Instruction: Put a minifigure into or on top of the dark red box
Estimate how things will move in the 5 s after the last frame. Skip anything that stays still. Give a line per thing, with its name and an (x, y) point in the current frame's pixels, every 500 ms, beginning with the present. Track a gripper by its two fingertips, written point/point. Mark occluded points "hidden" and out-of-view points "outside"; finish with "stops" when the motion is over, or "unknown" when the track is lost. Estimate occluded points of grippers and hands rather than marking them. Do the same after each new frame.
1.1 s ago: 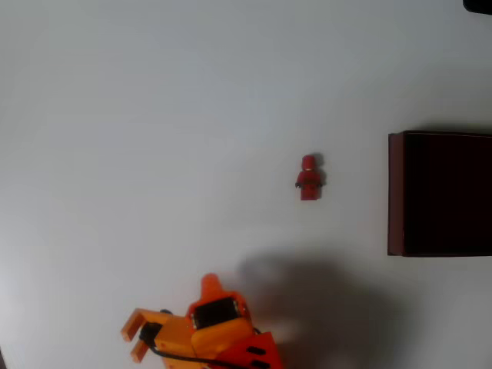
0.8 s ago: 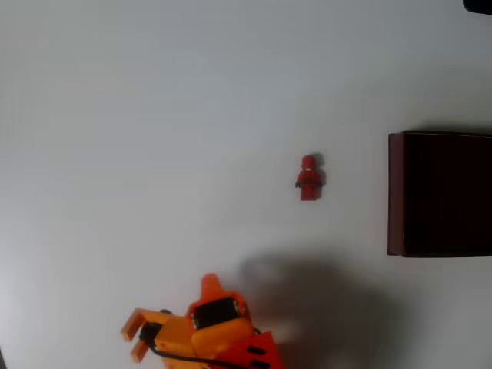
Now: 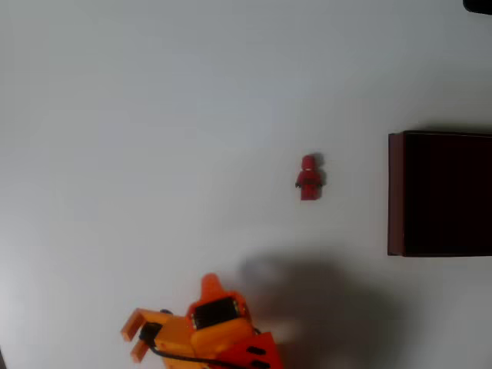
gripper: (212, 281)/(212, 281) (212, 281)/(212, 281) (221, 278)/(221, 275) (234, 269)/(261, 262) (223, 255)/(249, 257) (250, 230)/(280, 233) (276, 209)/(305, 211) (291, 204)/(320, 206) (294, 196)/(322, 198) (298, 192)/(325, 194) (297, 192)/(321, 193)

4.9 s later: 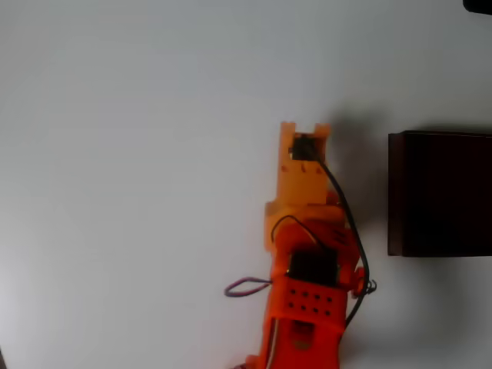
gripper: (296, 194)/(321, 195) (296, 194)/(316, 195) (296, 193)/(308, 194) (300, 196)/(308, 196) (405, 222)/(414, 222) (456, 218)/(465, 217) (451, 219)/(471, 217) (342, 231)/(342, 231) (253, 247)/(253, 247) (216, 277)/(216, 277) (213, 280)/(213, 280)

